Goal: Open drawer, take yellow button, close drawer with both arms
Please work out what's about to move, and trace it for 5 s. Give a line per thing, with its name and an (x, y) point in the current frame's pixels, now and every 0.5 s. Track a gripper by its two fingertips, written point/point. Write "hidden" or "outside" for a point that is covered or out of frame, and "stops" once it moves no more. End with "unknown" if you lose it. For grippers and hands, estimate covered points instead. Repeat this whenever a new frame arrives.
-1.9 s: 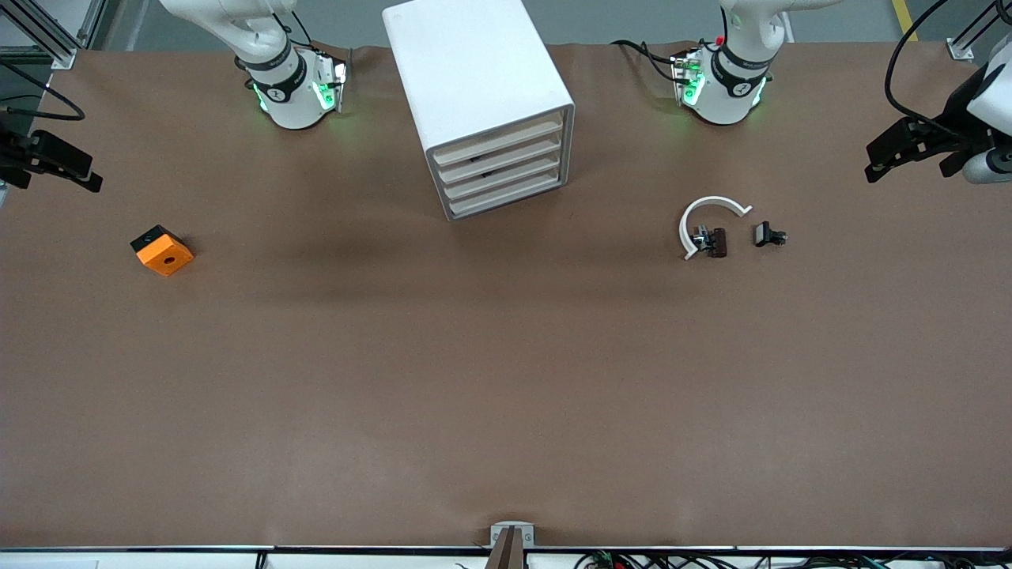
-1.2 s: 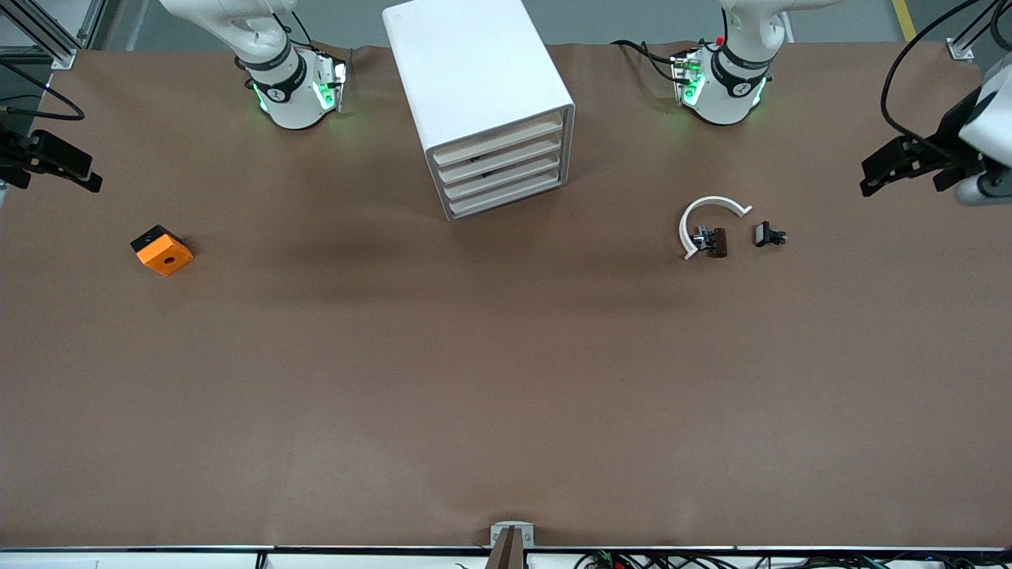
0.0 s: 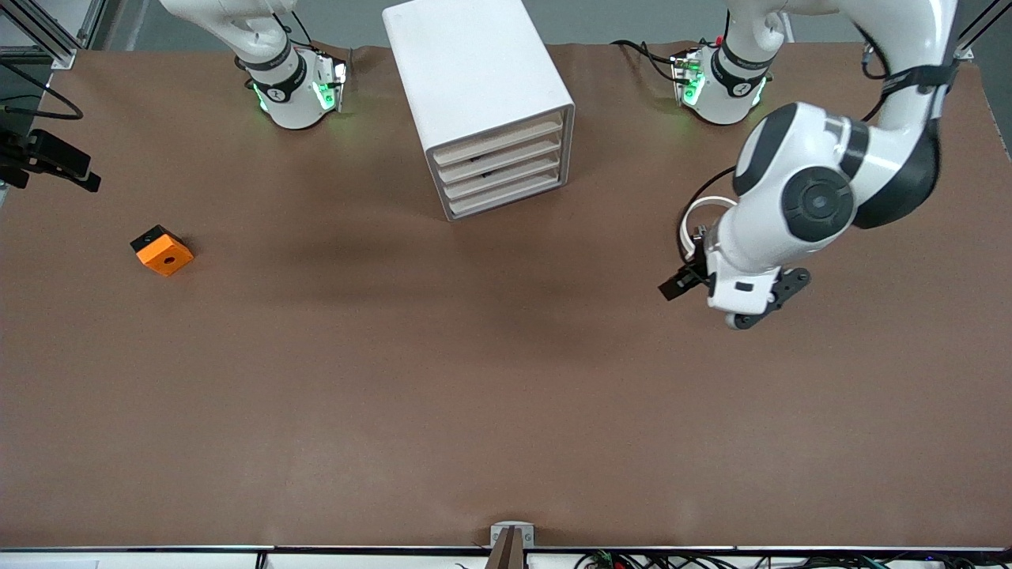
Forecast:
robot's left gripper: (667, 287)/(708, 257) (608, 300)/(629, 257) (557, 308)/(558, 264) (522, 278)/(518, 235) (518, 225)/(515, 184) (515, 190)/(513, 154) (509, 175)/(506, 154) (505, 155)/(502, 137) (500, 143)/(499, 135) stops
robot's right gripper: (30, 182)/(96, 186) (28, 182)/(95, 185) (28, 182)/(94, 185) (27, 182)/(94, 185) (27, 182)/(94, 185) (27, 182)/(94, 185) (27, 182)/(94, 185) (27, 182)/(94, 185) (27, 182)/(94, 185) (30, 183)/(96, 186) (55, 196)/(121, 196)

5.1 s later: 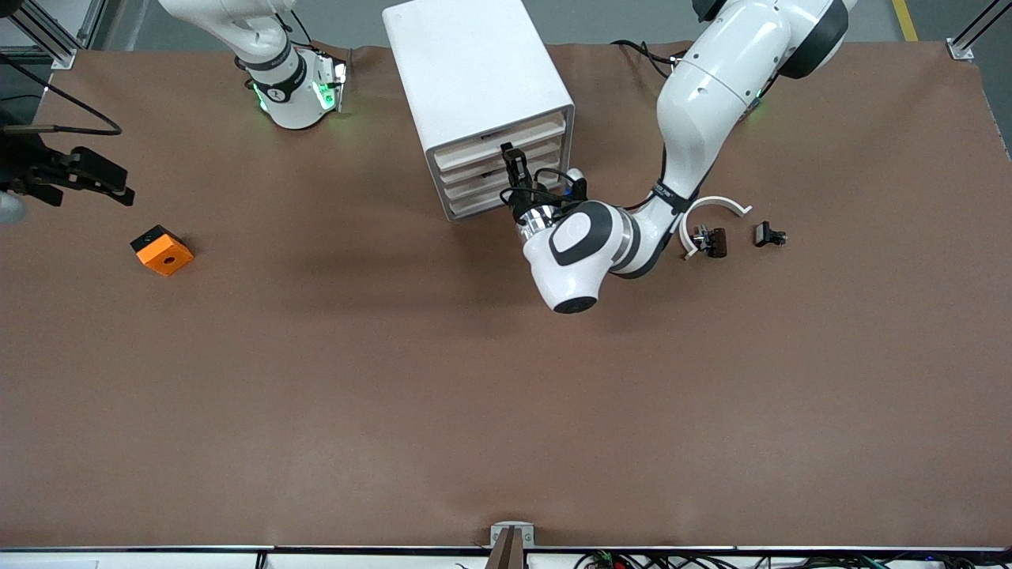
white cabinet drawer: (500, 139) (507, 152) stops
robot's left gripper: (505, 149)/(504, 144) (521, 178)/(520, 173) (527, 198)/(525, 185) (544, 242)/(544, 204) (615, 289)/(628, 234) (681, 313)/(698, 260) (695, 304)/(722, 257) (639, 280)/(680, 244) (636, 287)/(682, 260) (630, 269)/(675, 247) (625, 266)/(671, 245)
robot's right gripper: (65, 200)/(131, 199) (125, 208)/(190, 201) (237, 179)/(299, 188) (341, 147)/(390, 178) (429, 149)/(458, 191) (463, 167)/(489, 209) (485, 152)/(513, 192) (493, 140)/(522, 178) (492, 146)/(521, 183) (500, 153)/(516, 171) (501, 152)/(516, 166)

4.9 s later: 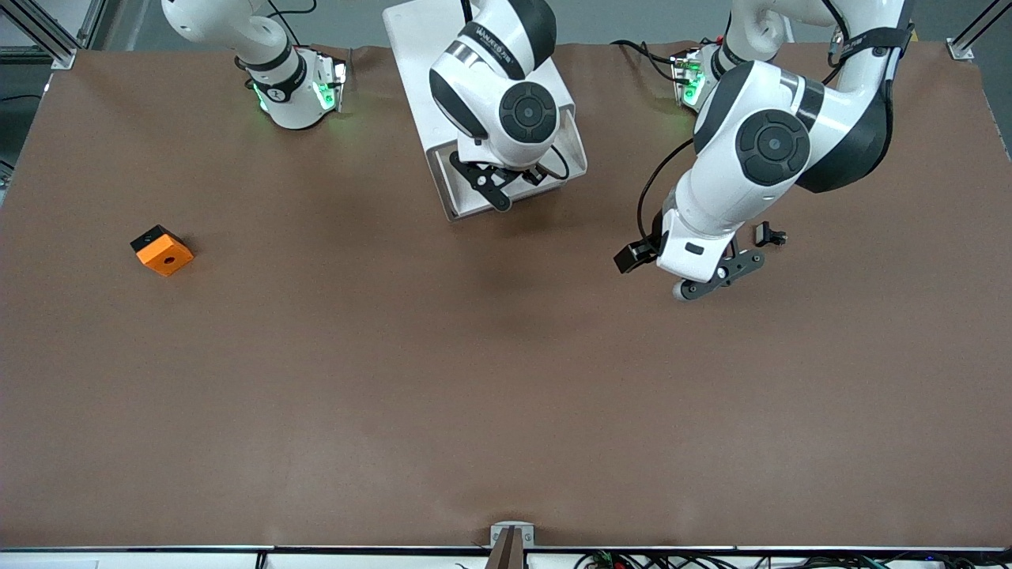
white cabinet drawer: (509, 160) (509, 160) (509, 160) (509, 159) (508, 157) (506, 155) (503, 149) (500, 143) stops
yellow button with black body: hidden hidden hidden (396, 209) (319, 235) (241, 262) (199, 282) (193, 296) (208, 304) stops
robot's left gripper: (626, 267)/(672, 245) (621, 264)/(667, 243) (620, 263)/(666, 242) (569, 259)/(616, 245) (523, 244)/(567, 233) (506, 211)/(549, 201) (499, 185)/(540, 174) (495, 177)/(536, 164) stops
robot's right gripper: (502, 152)/(516, 166) (491, 153)/(506, 168) (451, 187)/(467, 201) (375, 212)/(398, 218) (293, 243)/(316, 244) (235, 264)/(257, 264) (163, 290)/(184, 292) (184, 298)/(203, 299) (194, 306)/(213, 307) (195, 307)/(214, 308) (170, 303)/(214, 305)

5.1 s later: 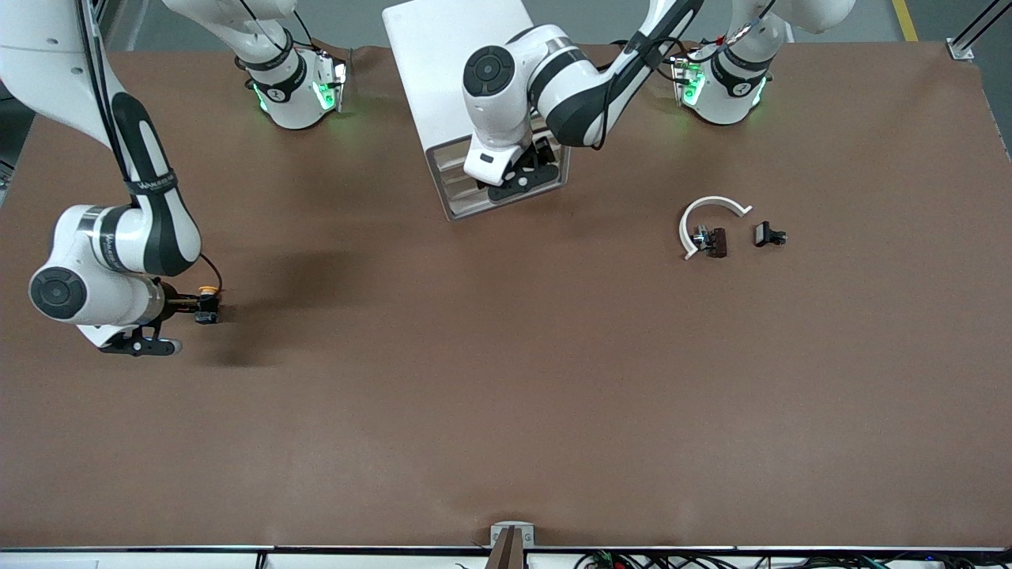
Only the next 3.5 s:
robot's left gripper: (495, 187)/(536, 171) (551, 260)/(597, 244) (664, 314)/(712, 291) (765, 296)/(820, 275) (847, 240)/(913, 227) (855, 186)/(923, 177) (836, 168)/(904, 164) (842, 184)/(909, 179)
robot's right gripper: (165, 302)/(209, 305) (162, 296)/(209, 298) (138, 265)/(188, 268) (85, 239)/(141, 242) (35, 208)/(100, 211) (17, 202)/(83, 205) stops

